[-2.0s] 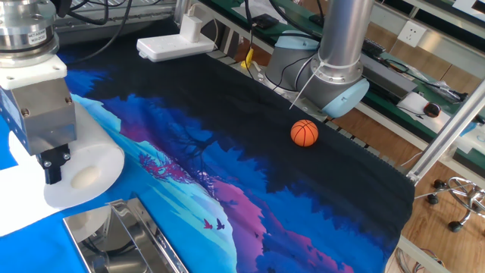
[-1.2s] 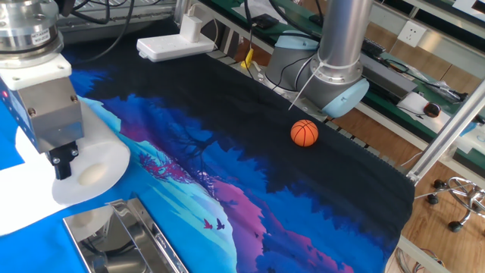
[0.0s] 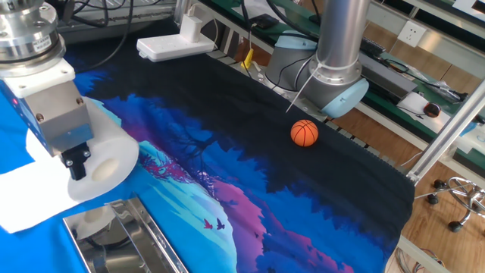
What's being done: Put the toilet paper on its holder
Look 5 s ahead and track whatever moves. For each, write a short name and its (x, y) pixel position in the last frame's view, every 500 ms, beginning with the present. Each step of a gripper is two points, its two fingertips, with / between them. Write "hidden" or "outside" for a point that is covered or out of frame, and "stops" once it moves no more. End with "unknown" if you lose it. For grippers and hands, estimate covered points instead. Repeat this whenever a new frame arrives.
white toilet paper roll: (82, 146) (84, 145) (87, 143) (89, 142) (91, 140) (92, 138) (94, 136) (97, 134) (100, 132) (98, 131) (89, 133)
robot gripper: (79, 178)/(45, 129) (83, 177)/(47, 128) (87, 174)/(50, 127) (91, 173)/(53, 127) (95, 172)/(56, 127) (98, 170)/(58, 126) (100, 168)/(61, 124) (100, 166)/(61, 122) (100, 164)/(62, 120) (102, 155)/(64, 112) (103, 143)/(64, 103)

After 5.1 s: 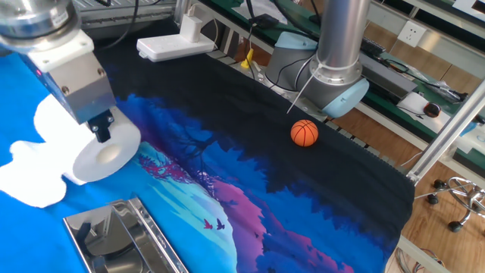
white toilet paper roll: (87, 134) (83, 134) (78, 137) (73, 138) (69, 138) (66, 140) (66, 140) (67, 139) (69, 133) (71, 125) (67, 117)
robot gripper: (104, 140)/(64, 101) (102, 133)/(61, 97) (93, 143)/(52, 107) (86, 149)/(44, 113) (82, 154)/(38, 117) (81, 162)/(36, 123) (87, 165)/(40, 125) (89, 166)/(45, 124) (91, 160)/(52, 115) (91, 151)/(57, 103) (83, 145)/(56, 94)

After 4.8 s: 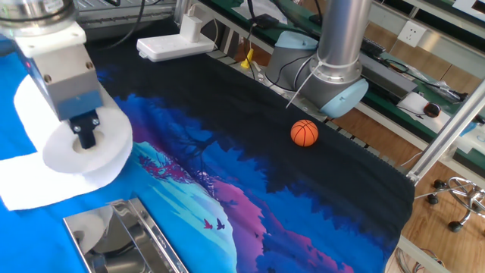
white toilet paper roll: (70, 119) (61, 114) (51, 114) (42, 121) (31, 134) (29, 136) (27, 137) (33, 137) stops
robot gripper: (89, 146)/(58, 96) (75, 143)/(52, 92) (63, 142)/(42, 91) (53, 150)/(33, 99) (43, 163)/(22, 111) (41, 166)/(20, 114) (39, 169)/(18, 116) (50, 166)/(21, 115) (49, 167)/(20, 116) (55, 167)/(21, 118) (57, 163)/(23, 115)

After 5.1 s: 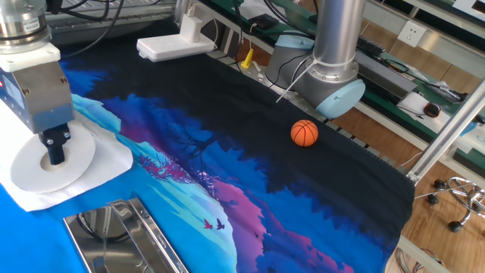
white toilet paper roll: (36, 136) (37, 137) (37, 137) (37, 136) (37, 135) (38, 135) (39, 137) (38, 141) (39, 142) (40, 142) (36, 146)
robot gripper: (58, 162)/(23, 114) (60, 163)/(25, 115) (61, 163)/(25, 115) (60, 162)/(25, 114) (61, 160)/(25, 113) (63, 160)/(26, 113) (64, 162)/(26, 115) (64, 166)/(25, 120) (66, 165)/(26, 120) (69, 164)/(27, 120) (63, 167)/(23, 123)

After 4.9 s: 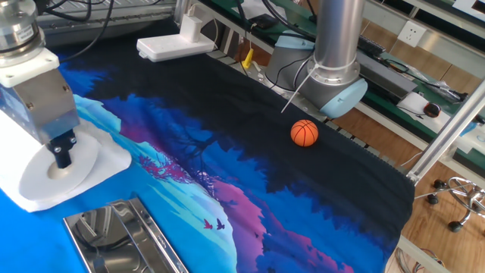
white toilet paper roll: (37, 145) (29, 153) (25, 154) (20, 151) (19, 145) (30, 142) (38, 154) (51, 164) (66, 167) (82, 167) (91, 167)
robot gripper: (64, 166)/(24, 122) (55, 173)/(17, 129) (50, 174)/(13, 130) (44, 170)/(8, 126) (41, 165)/(7, 119) (53, 163)/(19, 113) (63, 179)/(28, 125) (77, 193)/(40, 136) (93, 198)/(54, 140) (107, 196)/(67, 139) (116, 196)/(76, 138)

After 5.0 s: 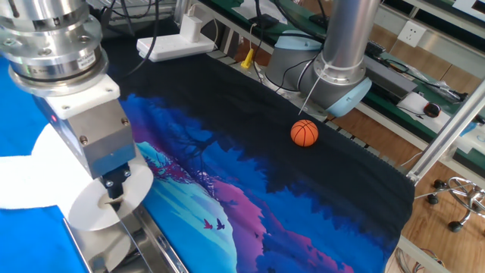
white toilet paper roll: (91, 167) (94, 167) (96, 169) (99, 170) (98, 171) (95, 173) (91, 174) (98, 178) (108, 188) (118, 197) (127, 209)
robot gripper: (116, 196)/(76, 138) (119, 197)/(79, 138) (121, 198)/(81, 140) (123, 201)/(83, 141) (122, 202)/(82, 142) (119, 205)/(80, 143) (114, 207)/(78, 145) (120, 212)/(85, 149) (130, 223)/(94, 159) (139, 233)/(104, 168) (150, 243)/(114, 179)

